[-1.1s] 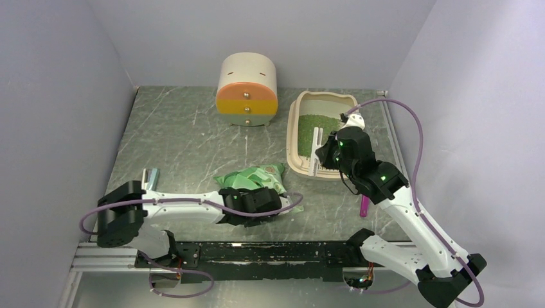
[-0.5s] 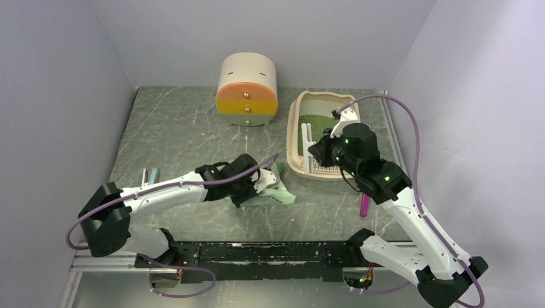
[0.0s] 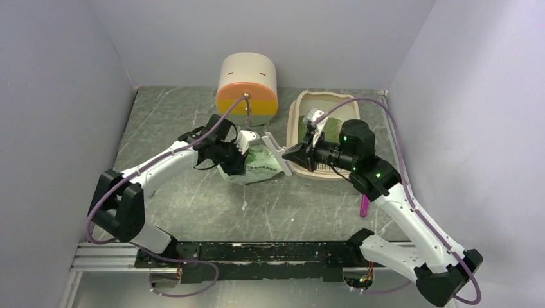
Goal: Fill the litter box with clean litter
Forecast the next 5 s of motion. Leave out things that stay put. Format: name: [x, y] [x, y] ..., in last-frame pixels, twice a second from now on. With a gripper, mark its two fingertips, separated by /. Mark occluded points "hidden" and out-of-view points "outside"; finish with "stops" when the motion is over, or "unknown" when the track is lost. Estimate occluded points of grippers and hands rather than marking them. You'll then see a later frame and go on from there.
white bag clip: [277, 153] [262, 165] [254, 162] [247, 159] [249, 162] [251, 169] [251, 176] hidden [250, 183] stops
robot's left gripper: [244, 172]/[244, 172] [244, 171]/[244, 172] [244, 170]/[244, 170] [244, 169]/[244, 169] [245, 169]/[245, 170] [243, 170]/[243, 170] [243, 176]/[243, 176] [239, 176]/[239, 176] [229, 170]/[230, 170] stops
robot's right gripper: [285, 153]/[285, 152] [264, 164]/[263, 163] [254, 161]/[254, 160] [251, 157]/[250, 155] [255, 160]/[255, 158] [258, 163]/[258, 162] [260, 175]/[260, 174] [261, 181]/[262, 174] [264, 193]/[268, 171] [255, 190]/[257, 179] [252, 180]/[252, 179]

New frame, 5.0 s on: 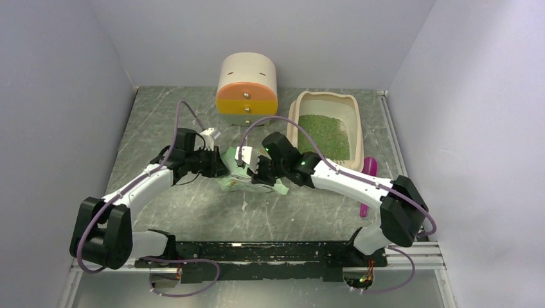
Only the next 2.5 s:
robot's left gripper: [228, 172]/[229, 172] [231, 171]/[232, 172] [232, 172]/[232, 172] [229, 169]/[233, 169] [196, 134]/[218, 139] [177, 127]/[203, 127]
robot's right gripper: [252, 180]/[252, 179] [255, 181]/[255, 180] [252, 183]/[252, 182] [254, 193]/[257, 167] [300, 119]/[328, 115] [320, 119]/[343, 126]

